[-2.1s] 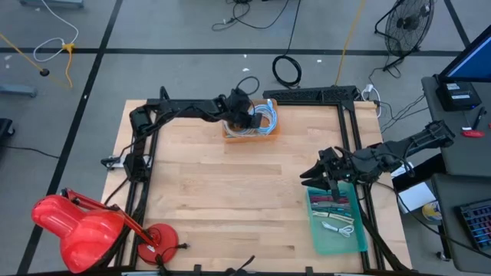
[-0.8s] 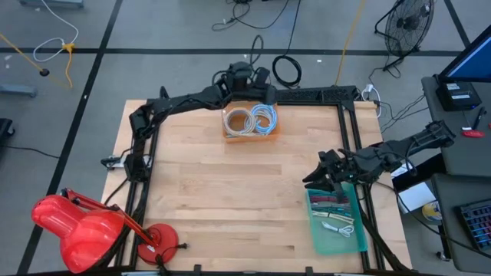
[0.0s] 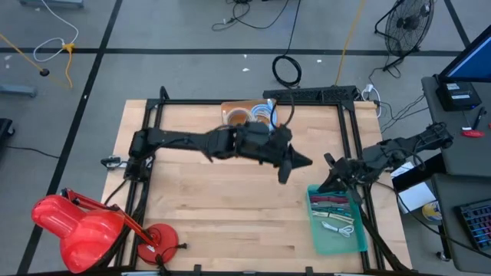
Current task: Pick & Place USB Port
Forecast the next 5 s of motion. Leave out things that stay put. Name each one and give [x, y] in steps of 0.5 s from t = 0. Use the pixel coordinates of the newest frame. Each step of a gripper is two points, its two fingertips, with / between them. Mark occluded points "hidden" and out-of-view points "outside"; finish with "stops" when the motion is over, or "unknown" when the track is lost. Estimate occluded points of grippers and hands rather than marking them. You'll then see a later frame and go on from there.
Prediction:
robot's left gripper: [312, 160]/[312, 160] [287, 160]/[287, 160] [249, 146]/[249, 146] [248, 145]/[248, 145] [246, 146]/[246, 146] [243, 152]/[243, 152] [242, 139]/[242, 139] [249, 153]/[249, 153] [252, 159]/[252, 159] [252, 163]/[252, 163] [250, 163]/[250, 163]
robot's right gripper: [319, 192]/[319, 192] [305, 186]/[305, 186] [302, 175]/[302, 175] [305, 163]/[305, 163] [307, 154]/[307, 154] [307, 155]/[307, 155] [307, 157]/[307, 157] [302, 161]/[302, 161] [310, 171]/[310, 171] [323, 180]/[323, 180] [326, 187]/[326, 187]

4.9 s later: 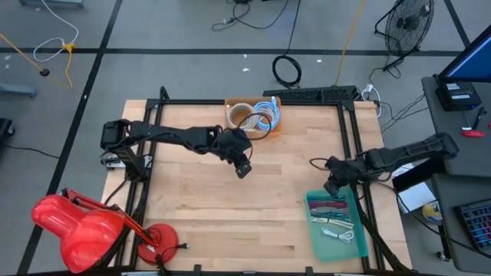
teal tray: [335, 225] [337, 229] [338, 235] stops
robot's left gripper: [250, 163]/[250, 163] [250, 164]/[250, 164] [248, 164]/[248, 164] [248, 164]/[248, 164] [248, 164]/[248, 164] [248, 159]/[248, 160] [263, 148]/[263, 148] [259, 152]/[259, 152] stops
robot's right gripper: [325, 186]/[325, 186] [324, 191]/[324, 191] [325, 194]/[325, 194] [325, 197]/[325, 197] [323, 194]/[323, 194] [315, 187]/[315, 187] [297, 166]/[297, 166] [298, 146]/[298, 146] [307, 150]/[307, 150] [311, 162]/[311, 162] [308, 164]/[308, 164]

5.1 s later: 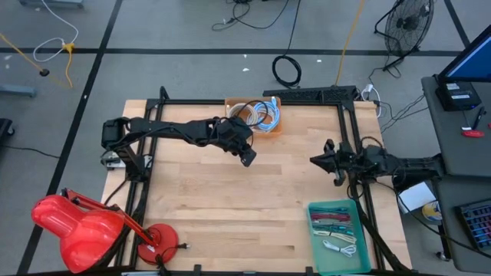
robot's left gripper: [256, 154]/[256, 154] [256, 154]/[256, 154] [260, 133]/[260, 133] [251, 136]/[251, 136] [226, 140]/[226, 140] [204, 143]/[204, 143] [195, 148]/[195, 148] [193, 152]/[193, 152] [194, 150]/[194, 150] [195, 154]/[195, 154] [195, 153]/[195, 154]

